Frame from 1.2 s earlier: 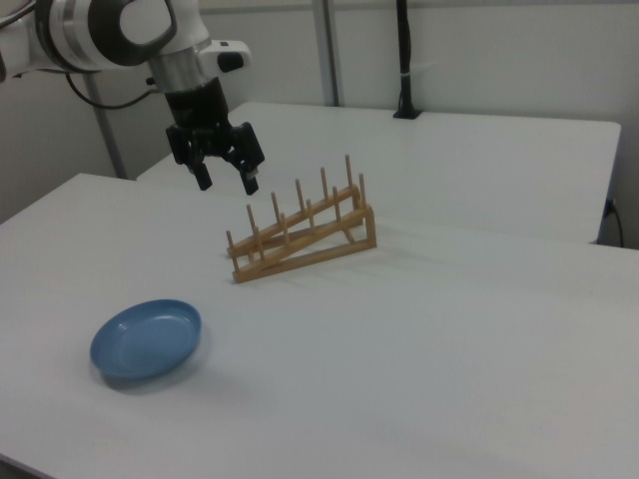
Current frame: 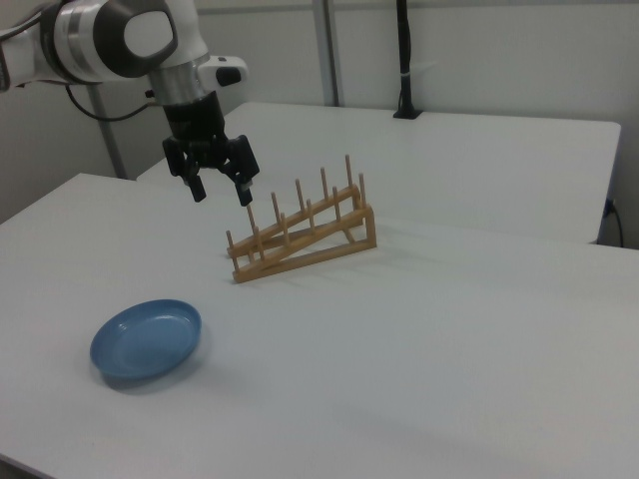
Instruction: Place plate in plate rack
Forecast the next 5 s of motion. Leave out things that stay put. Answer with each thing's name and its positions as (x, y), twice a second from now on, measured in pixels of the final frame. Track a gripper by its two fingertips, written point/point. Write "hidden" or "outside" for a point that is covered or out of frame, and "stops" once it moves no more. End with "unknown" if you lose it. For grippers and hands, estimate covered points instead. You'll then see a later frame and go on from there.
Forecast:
blue plate: (146, 339) (146, 339) (146, 339) (152, 330) (162, 314) (173, 297) (198, 233) (234, 187) (270, 161) (290, 155) (293, 171)
gripper: (247, 203)/(205, 199) (225, 234)/(181, 234) (212, 278)/(168, 281) (208, 318)/(183, 321) (206, 328)/(196, 329) (212, 297)/(209, 298) (237, 212)/(235, 212) (282, 156)/(280, 156) (306, 134)/(304, 134) (318, 151)/(316, 152) (311, 158)/(309, 159)

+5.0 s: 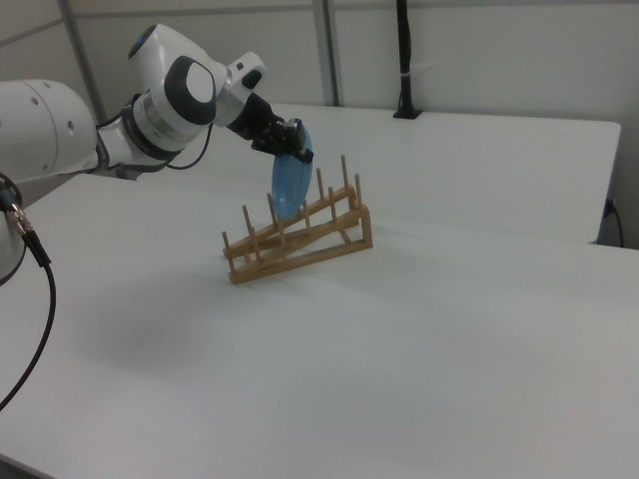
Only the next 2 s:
blue plate: (293, 171) (291, 179) (290, 187) (289, 196) (289, 196)
gripper: (311, 158)/(309, 159) (310, 159)/(304, 162) (310, 147)/(282, 159) (297, 141)/(267, 144) (264, 160)/(228, 156)

